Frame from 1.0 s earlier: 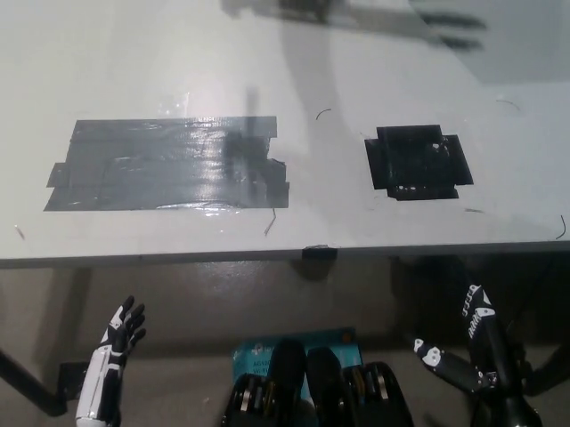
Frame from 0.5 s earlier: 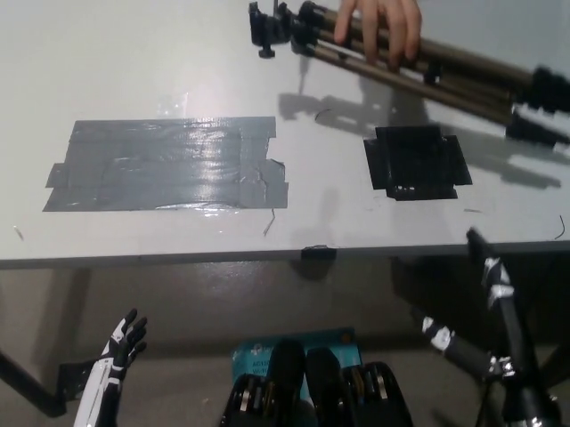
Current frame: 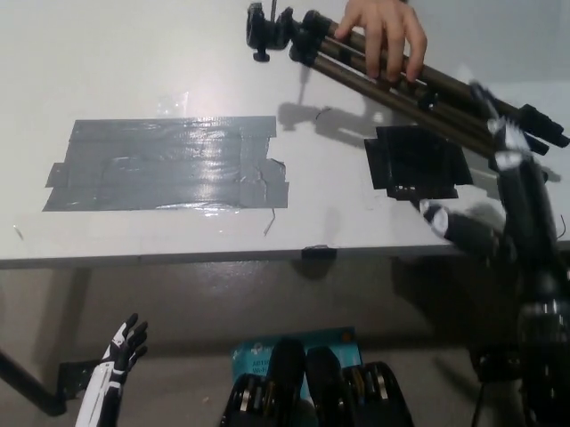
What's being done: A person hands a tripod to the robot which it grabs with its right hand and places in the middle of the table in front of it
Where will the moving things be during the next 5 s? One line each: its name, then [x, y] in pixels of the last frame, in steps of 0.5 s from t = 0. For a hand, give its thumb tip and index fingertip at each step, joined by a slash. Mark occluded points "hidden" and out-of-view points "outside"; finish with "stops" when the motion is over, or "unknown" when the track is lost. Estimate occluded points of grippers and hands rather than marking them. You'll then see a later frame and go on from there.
bronze and black folded tripod: [406, 84] [416, 60] [413, 56] [410, 84] [410, 84] [379, 72] [361, 80] [402, 135] [413, 148] [417, 153] [416, 154]
left robot hand: [135, 314]/[146, 323] [147, 310]/[157, 318] [150, 311]/[159, 320] [151, 315]/[160, 324] [155, 326]/[163, 336] [164, 333]/[172, 342] [169, 329]/[176, 338] [172, 318]/[179, 327] [174, 310]/[181, 320] [177, 301]/[184, 310] [177, 304]/[184, 313]
right robot hand: [412, 199]/[474, 85] [422, 105]/[454, 0] [417, 114]/[447, 10] [400, 122]/[428, 51] [400, 120]/[436, 53] [376, 112]/[391, 44] [361, 118]/[365, 51] [386, 159]/[392, 84] [392, 138]/[395, 51] [403, 99]/[426, 4] [417, 155]/[428, 58]
human hand: [358, 28]/[338, 37] [379, 4]/[365, 16] [374, 11]/[366, 34] [369, 20]/[360, 52] [372, 11]/[356, 40] outside outside outside outside outside outside

